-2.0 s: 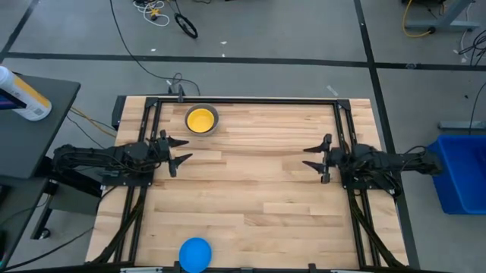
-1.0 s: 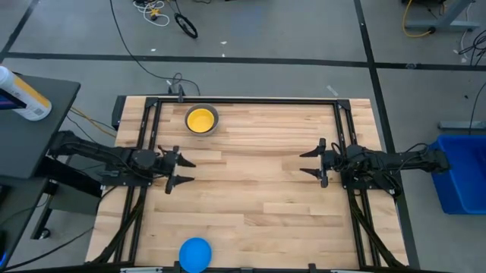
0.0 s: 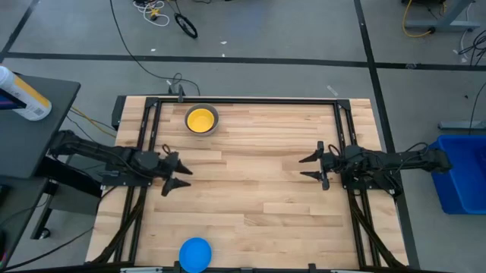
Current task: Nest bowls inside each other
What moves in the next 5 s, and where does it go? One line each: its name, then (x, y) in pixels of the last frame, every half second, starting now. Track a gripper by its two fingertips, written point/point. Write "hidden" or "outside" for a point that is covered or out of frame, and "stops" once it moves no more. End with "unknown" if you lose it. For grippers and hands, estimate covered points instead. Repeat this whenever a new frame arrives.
blue bowl: (195, 255) (195, 255) (195, 255) (195, 255) (195, 255) (195, 254) (197, 246) (201, 227) (191, 212) (186, 204) (188, 190)
robot's left gripper: (192, 175)/(190, 185) (187, 195)/(184, 205) (194, 222)/(192, 235) (198, 233)/(196, 246) (198, 232)/(197, 245) (197, 236)/(197, 243) (198, 239)/(198, 239) (208, 207)/(208, 207) (199, 198)/(199, 198) (188, 189)/(188, 189) (184, 174)/(184, 174)

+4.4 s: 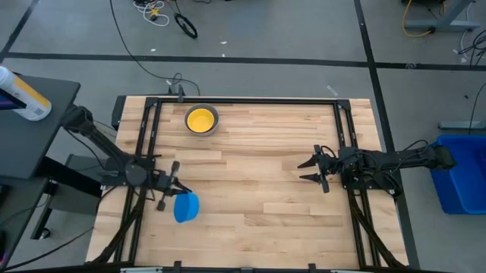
blue bowl: (186, 207) (187, 193) (189, 179) (190, 165) (199, 142) (200, 123) (197, 114) (197, 116) (200, 119) stops
robot's left gripper: (192, 192)/(192, 192) (184, 178)/(184, 178) (189, 164)/(189, 164) (190, 151)/(190, 151) (197, 131)/(197, 131) (201, 110)/(201, 110) (193, 106)/(193, 106) (192, 110)/(192, 110) (195, 113)/(195, 113) (195, 112)/(199, 115) (195, 109)/(202, 117)

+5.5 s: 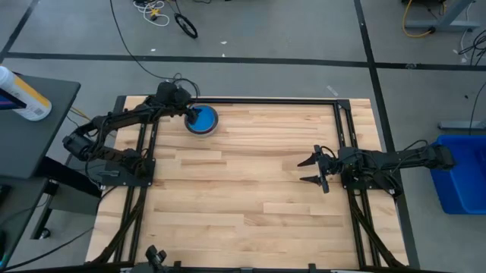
robot's left gripper: (194, 103)/(202, 111) (204, 108)/(205, 119) (177, 135)/(175, 149) (186, 149)/(181, 162) (192, 158)/(189, 173) (190, 168)/(187, 183) (177, 197)/(164, 211) (182, 195)/(172, 208) (188, 176)/(187, 182) (191, 163)/(191, 167) (193, 165)/(192, 169)
robot's right gripper: (300, 179)/(297, 166) (299, 178)/(297, 167) (299, 177)/(297, 167) (302, 183)/(298, 174) (320, 196)/(311, 186) (325, 190)/(317, 178) (321, 193)/(312, 180) stops

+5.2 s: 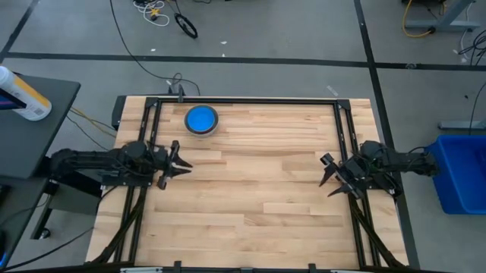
robot's right gripper: (326, 196)/(318, 186) (309, 175)/(306, 163) (306, 173)/(304, 159) (306, 179)/(303, 165) (307, 181)/(304, 167) (308, 183)/(304, 172) stops

